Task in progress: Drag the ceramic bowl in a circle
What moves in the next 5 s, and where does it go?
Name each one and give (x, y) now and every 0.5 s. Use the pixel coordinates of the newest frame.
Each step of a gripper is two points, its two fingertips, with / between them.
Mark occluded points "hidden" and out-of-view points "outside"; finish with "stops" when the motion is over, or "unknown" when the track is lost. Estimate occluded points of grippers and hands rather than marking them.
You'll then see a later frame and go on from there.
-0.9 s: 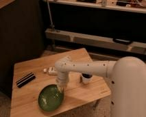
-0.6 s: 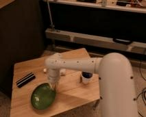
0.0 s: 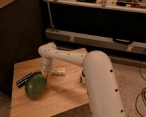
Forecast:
green ceramic bowl: (36, 84) (42, 84) (55, 86) (62, 93) (54, 99) (41, 96) (33, 88) (37, 83) (50, 81) (59, 83) (53, 93)
robot's right gripper: (46, 77)/(45, 78) (54, 79)/(53, 79) (68, 82)/(67, 82) (75, 91)/(74, 91) (66, 94)/(66, 95) (50, 90)/(49, 90) (42, 80)/(41, 80) (48, 76)/(47, 77) (62, 77)/(61, 77) (73, 80)/(72, 80) (65, 88)/(64, 88)

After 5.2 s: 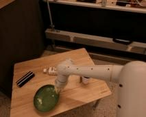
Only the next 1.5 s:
green ceramic bowl: (46, 98) (47, 92) (47, 86) (48, 81)
robot's right gripper: (59, 92)/(58, 92) (44, 92)/(43, 92) (47, 80)/(46, 81) (62, 77)/(61, 77)

